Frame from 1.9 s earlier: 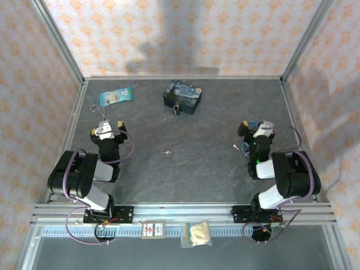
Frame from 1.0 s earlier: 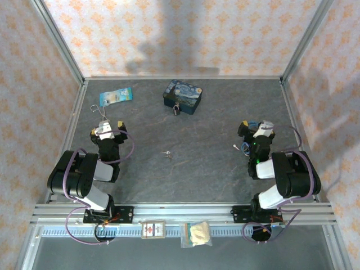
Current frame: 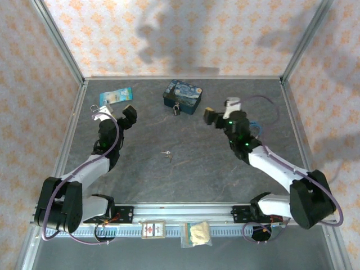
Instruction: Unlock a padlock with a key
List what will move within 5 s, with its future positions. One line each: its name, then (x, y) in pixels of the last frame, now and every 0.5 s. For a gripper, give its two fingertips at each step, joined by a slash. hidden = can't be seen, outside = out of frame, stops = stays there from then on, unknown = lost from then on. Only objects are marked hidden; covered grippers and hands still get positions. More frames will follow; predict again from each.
small metal keys on ring: (168, 154) (168, 154) (168, 154) (172, 156) hidden hidden hidden hidden (182, 142) (182, 136) (182, 132)
robot's left gripper: (116, 112)/(131, 105) (111, 123)/(122, 111) (111, 128)/(122, 116) (114, 128)/(124, 117) (117, 125)/(127, 115) (117, 125)/(127, 114) (117, 125)/(127, 114) (132, 124)/(141, 116) (162, 127)/(166, 124) (175, 128)/(176, 127) (181, 129)/(182, 129)
robot's right gripper: (207, 110)/(227, 106) (152, 149)/(162, 138) (161, 155)/(169, 146) (171, 151)/(176, 147) (177, 153)/(185, 148) (170, 160)/(175, 153) (174, 156)/(175, 155) (179, 154)/(179, 154) (182, 142)/(182, 142) (182, 137)/(182, 137) (181, 133)/(181, 133)

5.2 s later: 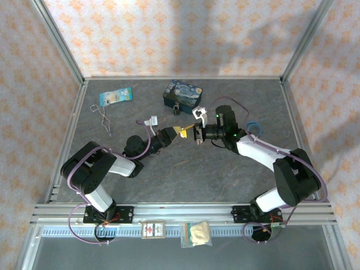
small metal keys on ring: (182, 131) (182, 129) (182, 125) (185, 125) (186, 121) (188, 119) (192, 116) (195, 112) (202, 113) (205, 114) (204, 115)
blue Starry Night tin box: (183, 97) (183, 97) (183, 97) (183, 97) (183, 97) (183, 97) (183, 97) (183, 97) (183, 97) (184, 97) (172, 101)
robot's left gripper: (182, 130)/(182, 129) (182, 129)/(182, 129) (182, 118)/(182, 118) (186, 119)/(186, 119) (186, 117)/(186, 117) (186, 116)/(186, 116) (186, 115)/(186, 115) (165, 90)/(174, 89) (164, 86)/(178, 85) (168, 89)/(176, 88) (156, 100)/(162, 98)
robot's right gripper: (181, 133)/(181, 133) (182, 133)/(184, 129) (190, 124)/(196, 119) (190, 124)/(193, 119) (187, 124)/(189, 121) (185, 123)/(186, 121) (186, 122)/(186, 122) (191, 114)/(191, 114) (202, 114)/(202, 114) (205, 116)/(205, 116) (204, 118)/(204, 118)

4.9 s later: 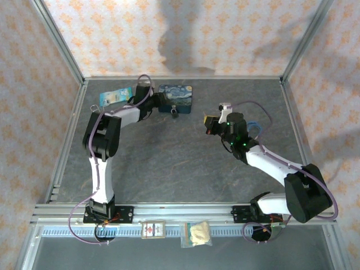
small metal keys on ring: (205, 115) (203, 118) (201, 119) (202, 121) (203, 121) (203, 120) (203, 120) (203, 120) (198, 129) (187, 136) (179, 137)
black padlock: (174, 113) (165, 125) (165, 125) (165, 125) hidden hidden hidden hidden (168, 120) stops
blue Starry Night tin box: (175, 99) (159, 111) (157, 112) (157, 112) (157, 111) (158, 109) (158, 106) (159, 104) (158, 108) (159, 109) (162, 109)
robot's left gripper: (160, 96)/(165, 95) (143, 114)/(150, 111) (138, 117)/(148, 111) (163, 134)/(173, 130) (166, 124)/(175, 119) (161, 127)/(170, 122) (164, 120)/(171, 117) (172, 115)/(174, 115) (172, 120)/(172, 120) stops
robot's right gripper: (205, 117)/(205, 117) (203, 119)/(203, 119) (201, 120)/(201, 120) (201, 122)/(201, 122) (202, 122)/(202, 122) (203, 122)/(203, 122) (203, 122)/(203, 122) (203, 122)/(203, 122) (198, 130)/(198, 130) (187, 140)/(187, 140) (176, 137)/(176, 137)

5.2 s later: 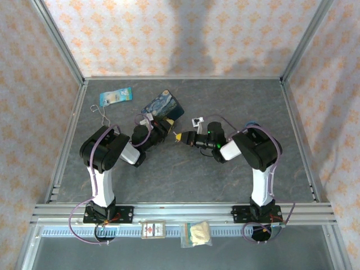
small metal keys on ring: (176, 136) (178, 133) (178, 132) (177, 131) (177, 130) (177, 130) (177, 130) (176, 130) (175, 128) stops
robot's right gripper: (176, 137)/(176, 137) (177, 134)/(177, 134) (178, 133)/(178, 133) (177, 132)/(177, 132) (177, 131)/(177, 131) (177, 130)/(177, 130) (177, 130)/(177, 130) (177, 130)/(177, 130) (176, 127)/(176, 127) stops

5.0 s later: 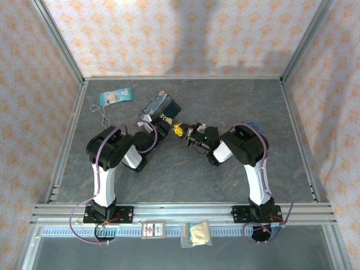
small metal keys on ring: (173, 128) (174, 129) (175, 130) (176, 131) (176, 129) (176, 129) (175, 130) (175, 130) (176, 130) (177, 131) (183, 136)
black padlock: (166, 120) (167, 121) (168, 122) (169, 123) (168, 123) (168, 123) (168, 123) (168, 123) (168, 123) (169, 123) (178, 127)
blue Starry Night tin box: (160, 110) (160, 111) (160, 111) (161, 112) (161, 112) (161, 112) (161, 112) (161, 112) (162, 113) (163, 113) (169, 116)
robot's left gripper: (174, 121)/(174, 121) (174, 122)/(174, 122) (175, 121)/(175, 121) (175, 124)/(175, 124) (175, 124)/(175, 123) (175, 123)/(175, 123) (175, 123)/(175, 123) (175, 124)/(175, 123) (174, 121)/(174, 121) (175, 124)/(175, 124) (184, 128)/(184, 128)
robot's right gripper: (173, 127)/(173, 127) (173, 125)/(172, 128) (174, 123)/(176, 127) (176, 121)/(181, 123) (173, 127)/(175, 127) (174, 127)/(175, 128) (175, 130)/(175, 130) (175, 130)/(175, 130) (174, 127)/(174, 128) (180, 122)/(181, 126) (192, 124)/(198, 126)

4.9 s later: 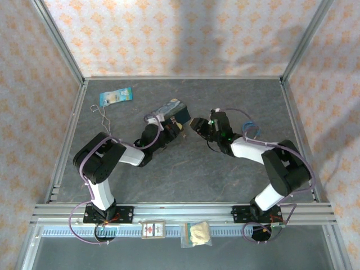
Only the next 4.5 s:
small metal keys on ring: (183, 134) (183, 143) (183, 143) hidden hidden hidden hidden (179, 137) (173, 137) (167, 136)
black padlock: (178, 125) (179, 135) (180, 137) hidden hidden hidden hidden hidden (173, 132) (169, 131)
robot's left gripper: (182, 126)/(183, 126) (183, 134)/(186, 133) (169, 133)/(179, 129) (147, 124)/(154, 117) (148, 121)/(154, 115) (147, 122)/(153, 115) (146, 124)/(152, 117) (146, 126)/(152, 119) (148, 125)/(153, 119) (149, 125)/(154, 121)
robot's right gripper: (189, 123)/(195, 126) (198, 122)/(205, 123) (193, 126)/(200, 125) (173, 135)/(180, 130) (179, 144)/(184, 137) (181, 138)/(181, 138) (180, 137)/(181, 137) (178, 133)/(178, 133) (172, 133)/(172, 133) (166, 132)/(166, 132)

